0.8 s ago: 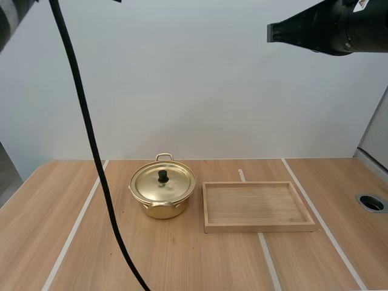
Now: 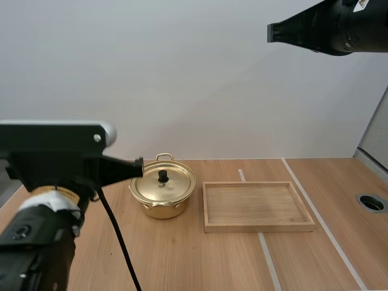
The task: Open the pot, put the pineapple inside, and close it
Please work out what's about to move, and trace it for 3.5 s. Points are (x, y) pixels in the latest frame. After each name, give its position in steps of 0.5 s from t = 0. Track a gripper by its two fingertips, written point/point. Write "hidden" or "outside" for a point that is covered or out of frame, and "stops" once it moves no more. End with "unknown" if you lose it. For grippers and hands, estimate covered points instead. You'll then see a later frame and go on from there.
robot's left gripper: (95, 139)/(95, 139) (108, 197)/(108, 197) (110, 205)/(110, 205) stops
robot's right gripper: (311, 30)/(311, 30) (311, 30)/(311, 30) (311, 30)/(311, 30) (311, 30)/(311, 30) (304, 45)/(304, 45) (281, 182)/(281, 182) (273, 212)/(273, 212) (271, 217)/(271, 217)

